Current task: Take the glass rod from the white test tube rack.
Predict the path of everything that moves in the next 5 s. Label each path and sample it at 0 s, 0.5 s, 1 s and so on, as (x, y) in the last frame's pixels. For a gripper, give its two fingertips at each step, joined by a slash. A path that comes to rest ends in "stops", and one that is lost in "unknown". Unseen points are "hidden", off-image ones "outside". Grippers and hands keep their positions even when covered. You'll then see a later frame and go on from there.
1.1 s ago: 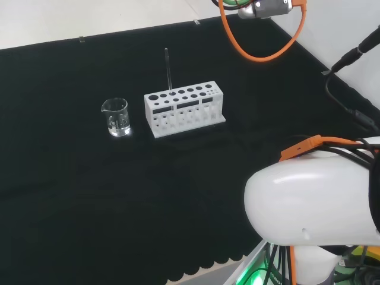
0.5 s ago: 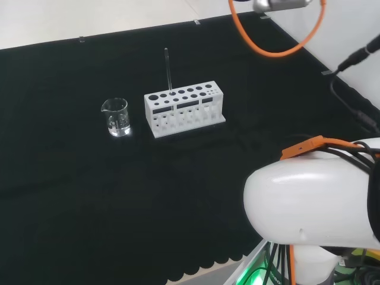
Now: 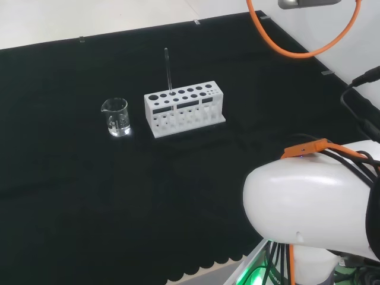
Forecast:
robot gripper: outside outside outside outside outside outside (164, 14)/(178, 2) (162, 24)/(175, 8) (162, 31)/(173, 16) (164, 36)/(174, 20) (160, 45)/(169, 29)

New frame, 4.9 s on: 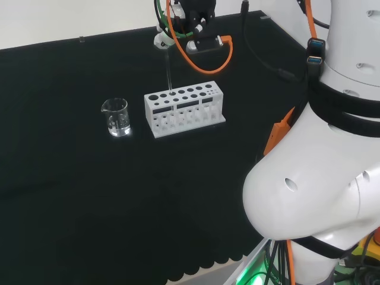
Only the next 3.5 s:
glass rod: (170, 85) (170, 85) (170, 85) (170, 85) (169, 85) (169, 85) (168, 80) (165, 57)
robot gripper: (160, 44)/(170, 28) (159, 51)/(168, 35) (162, 58)/(168, 43) (167, 61)/(168, 47) (164, 58)/(167, 52) (164, 59)/(167, 54) (164, 56)/(167, 52) (162, 37)/(165, 33)

